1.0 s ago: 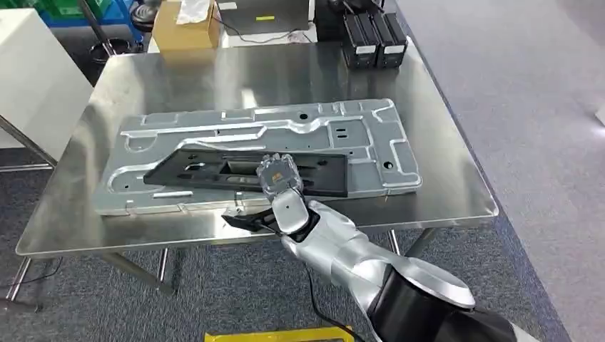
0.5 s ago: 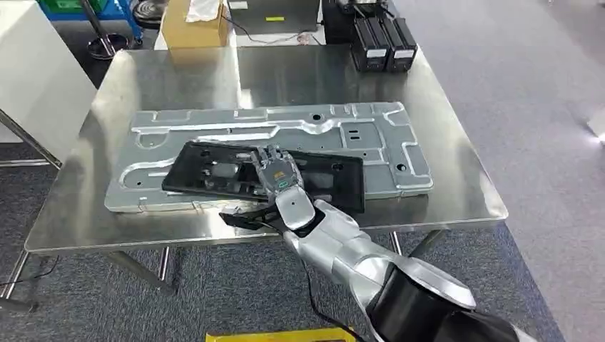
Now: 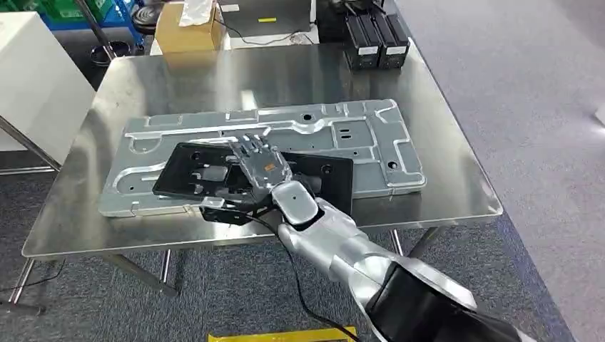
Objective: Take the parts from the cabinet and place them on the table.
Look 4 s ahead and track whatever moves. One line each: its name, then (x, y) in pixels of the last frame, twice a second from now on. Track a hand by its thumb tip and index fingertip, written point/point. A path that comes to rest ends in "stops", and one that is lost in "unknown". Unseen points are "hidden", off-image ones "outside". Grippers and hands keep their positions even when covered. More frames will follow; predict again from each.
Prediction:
black plastic license plate holder: (257, 179) (272, 177) (270, 170) (266, 152) (266, 131) (266, 113) (261, 93) (262, 80) (245, 70)
right robot hand: (227, 193)/(232, 143) (291, 164)/(275, 67) (388, 244)/(385, 109) (386, 296)/(388, 190) (402, 316)/(411, 277) outside outside outside outside

